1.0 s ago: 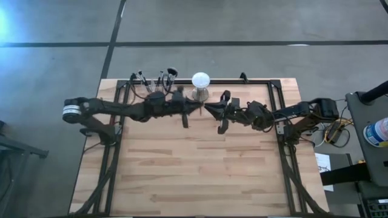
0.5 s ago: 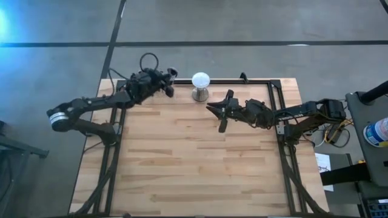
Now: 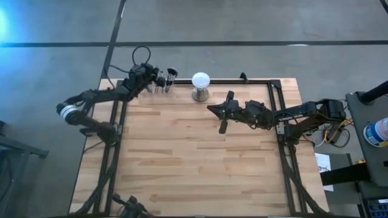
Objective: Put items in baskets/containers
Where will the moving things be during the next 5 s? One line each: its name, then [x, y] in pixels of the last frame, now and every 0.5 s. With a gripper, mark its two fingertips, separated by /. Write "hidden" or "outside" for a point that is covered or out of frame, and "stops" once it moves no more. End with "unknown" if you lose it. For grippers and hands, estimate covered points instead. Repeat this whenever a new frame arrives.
robot's left gripper: [158, 69]/[158, 69] [158, 73]/[158, 73] [155, 77]/[156, 77] [155, 76]/[157, 77] [168, 84]/[168, 84] [166, 100]/[166, 100] [161, 105]/[161, 105] [156, 108]/[156, 108] [150, 108]/[150, 108] stops
robot's right gripper: [207, 107]/[207, 107] [207, 108]/[207, 108] [207, 108]/[207, 108] [208, 108]/[208, 108] [213, 103]/[213, 103] [229, 104]/[229, 104] [243, 109]/[243, 109] [249, 110]/[249, 110] [247, 111]/[247, 111] stops

